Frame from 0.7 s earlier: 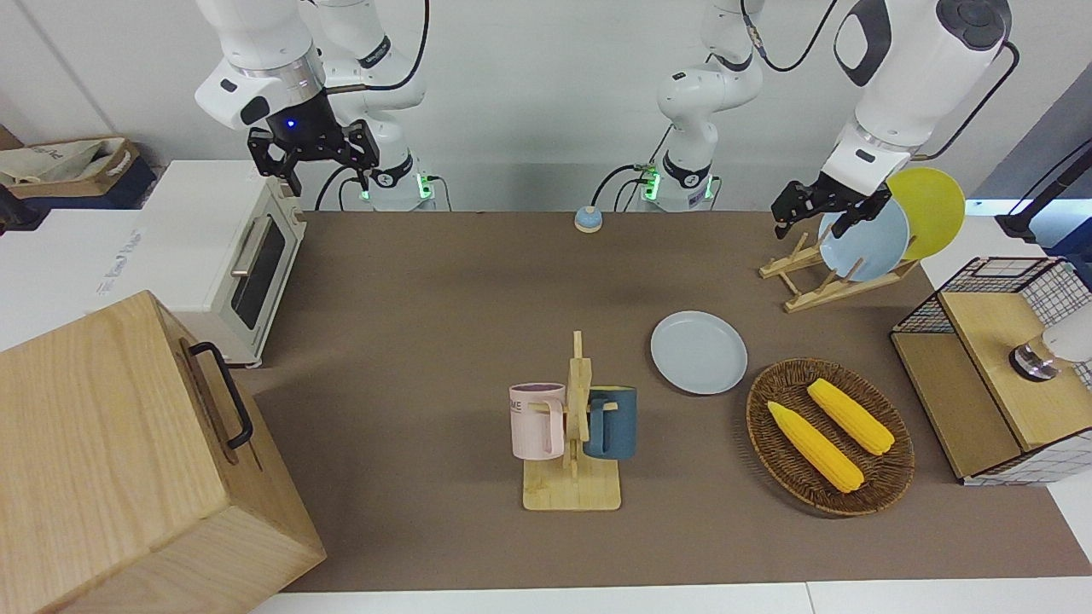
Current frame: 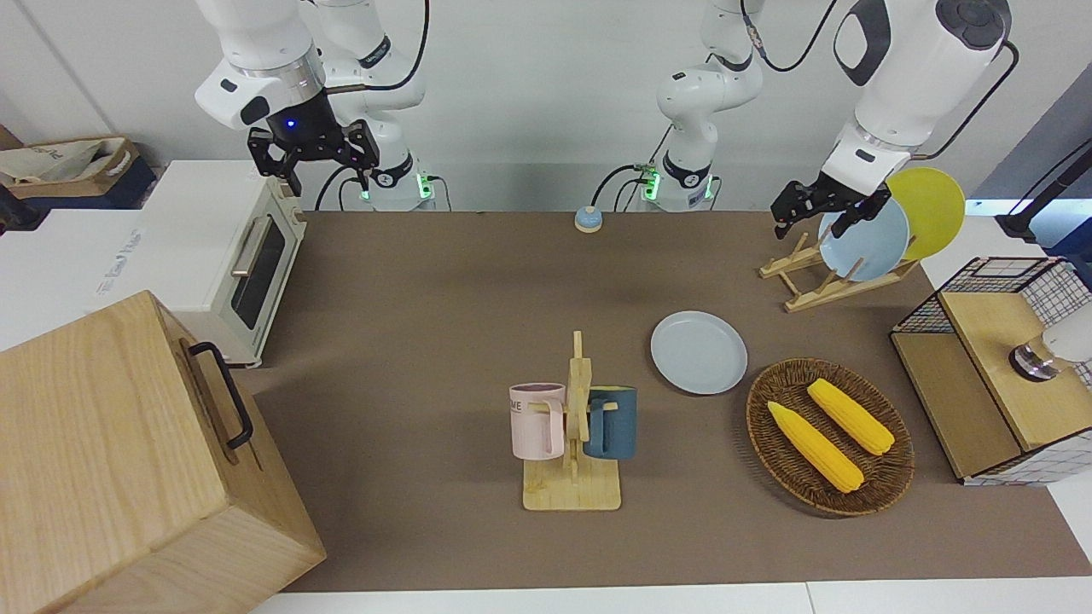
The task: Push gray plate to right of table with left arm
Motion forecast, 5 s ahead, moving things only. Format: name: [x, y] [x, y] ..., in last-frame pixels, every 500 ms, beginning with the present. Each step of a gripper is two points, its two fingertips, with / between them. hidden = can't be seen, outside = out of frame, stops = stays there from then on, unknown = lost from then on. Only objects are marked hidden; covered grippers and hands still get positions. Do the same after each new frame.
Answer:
gray plate: [698, 351] [698, 351] [698, 351] [698, 351] [698, 351] [698, 351] [698, 351] [698, 351] [697, 350] [689, 348] [654, 343]
robot's left gripper: [775, 233]/[827, 232] [777, 234]/[828, 232] [776, 238]/[827, 236] [763, 265]/[811, 262] [746, 298]/[789, 293] [733, 316]/[773, 311] [720, 329]/[758, 322] [713, 331]/[747, 325] [727, 334]/[731, 333] [727, 334]/[729, 334] [674, 330]/[676, 330]

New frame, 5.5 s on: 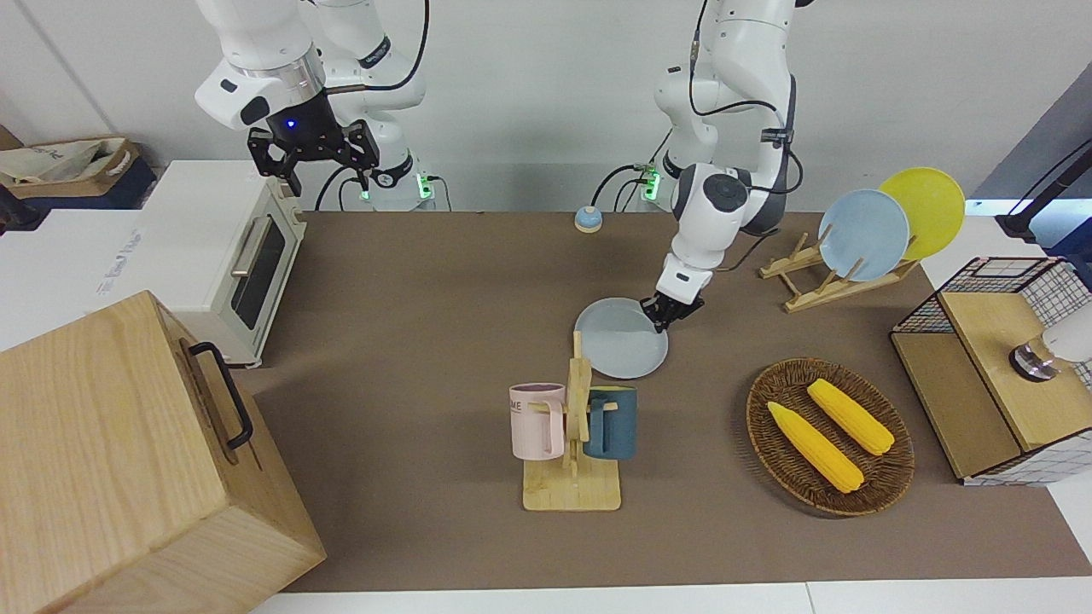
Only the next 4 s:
gray plate: [621, 338] [569, 336] [516, 335] [474, 334] [469, 332] stops
robot's left gripper: [612, 328]/[614, 328] [554, 323]/[556, 323] [515, 324]/[517, 324] [505, 321]/[507, 320] [499, 326]/[529, 321] [562, 310]/[606, 307] [653, 281]/[699, 282] [736, 251]/[786, 255] [787, 233]/[840, 237]

